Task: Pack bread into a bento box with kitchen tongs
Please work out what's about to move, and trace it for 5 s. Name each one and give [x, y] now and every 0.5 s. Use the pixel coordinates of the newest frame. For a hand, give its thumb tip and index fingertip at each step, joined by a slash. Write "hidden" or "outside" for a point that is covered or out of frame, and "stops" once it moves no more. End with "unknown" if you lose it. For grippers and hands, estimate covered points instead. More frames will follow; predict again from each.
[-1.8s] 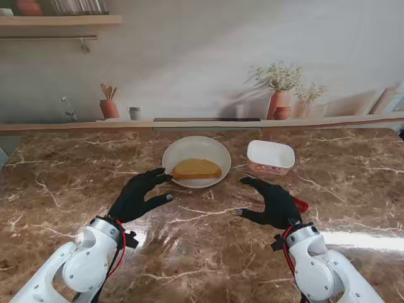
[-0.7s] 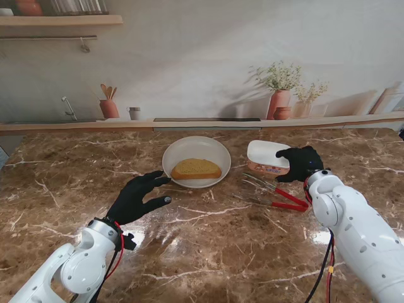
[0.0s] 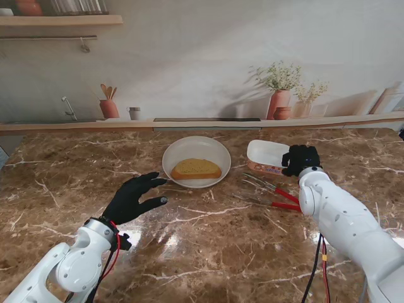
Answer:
white and pink bento box: [271, 158] [271, 150] [248, 168] [213, 205] [197, 230] [197, 235] stops
right robot hand: [283, 172]/[283, 163] [282, 162]/[283, 153] [260, 184]/[262, 175] [230, 223]/[231, 214] [215, 247]/[216, 235] [218, 247]/[220, 227] [242, 230]/[244, 201] [270, 216]/[274, 184] [275, 209]/[279, 184] [275, 205]/[277, 185] [274, 203]/[275, 184]

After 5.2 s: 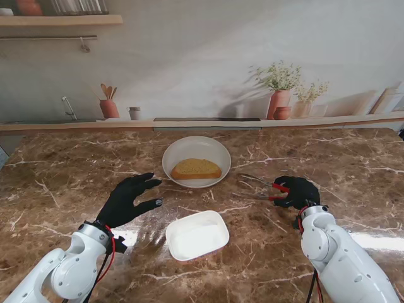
red-handled metal tongs: [270, 191] [271, 189] [272, 186] [270, 178] [258, 170] [249, 170] [246, 171] [244, 168] [241, 165] [238, 166] [236, 168]
right robot hand: [274, 202]/[275, 183] [273, 200]/[273, 181] [273, 196]/[274, 179] [270, 189]/[273, 171] [258, 180]/[260, 162] [249, 178]/[250, 161] [245, 179]/[246, 163] [244, 176]/[244, 159] [241, 174]/[242, 156] [237, 175]/[238, 157] [235, 177]/[238, 160]

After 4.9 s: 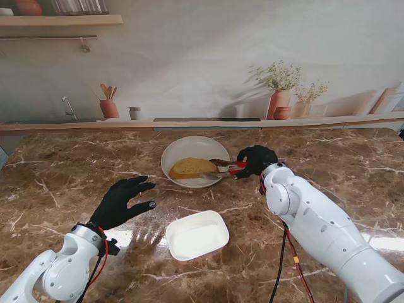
red-handled metal tongs: [237, 168] [235, 167] [237, 166] [238, 166] [238, 168] [238, 169] [238, 167] [238, 166] [239, 164] [242, 163] [241, 160]
right robot hand: [235, 177]/[238, 160] [233, 176]/[237, 160] [235, 175]/[238, 159] [238, 176]/[240, 158] [239, 177]/[241, 160] [238, 177]/[242, 161] [236, 175]/[243, 160] [236, 174]/[243, 160] [238, 173]/[245, 158] [241, 173]/[249, 158] [242, 170]/[250, 155]

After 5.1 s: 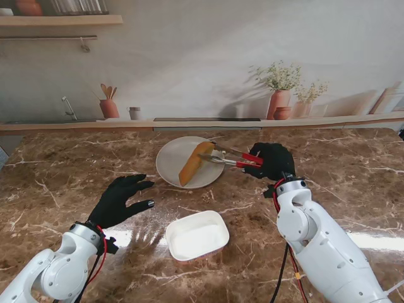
white and pink bento box: [198, 236] [198, 236] [198, 236] [198, 236] [198, 236] [198, 236] [198, 236] [198, 236] [196, 237] [197, 244] [197, 244]
red-handled metal tongs: [241, 160] [248, 166] [245, 161] [245, 153] [251, 177] [260, 205] [255, 219] [244, 229] [247, 227] stops
slice of bread: [196, 163] [199, 167] [199, 165] [194, 155] [197, 174] [206, 203] [203, 218] [191, 230] [197, 226] [199, 229] [200, 228]
right robot hand: [242, 170]/[250, 155] [247, 177]/[256, 162] [245, 172]/[254, 156] [246, 167]/[255, 149] [253, 193]/[263, 172] [263, 222]/[273, 199] [259, 235]/[268, 212] [247, 245]/[256, 222] [249, 242]/[259, 220] stops

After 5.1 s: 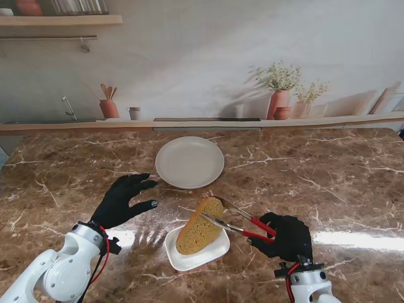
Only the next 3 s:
red-handled metal tongs: [249, 225] [250, 224] [254, 210] [267, 189] [275, 183] [271, 190] [270, 192]
right robot hand: [247, 240]/[260, 220] [249, 238]/[262, 219] [254, 224]/[268, 207] [266, 201]/[280, 187] [274, 193]/[287, 182] [274, 203]/[284, 187] [273, 203]/[285, 180]

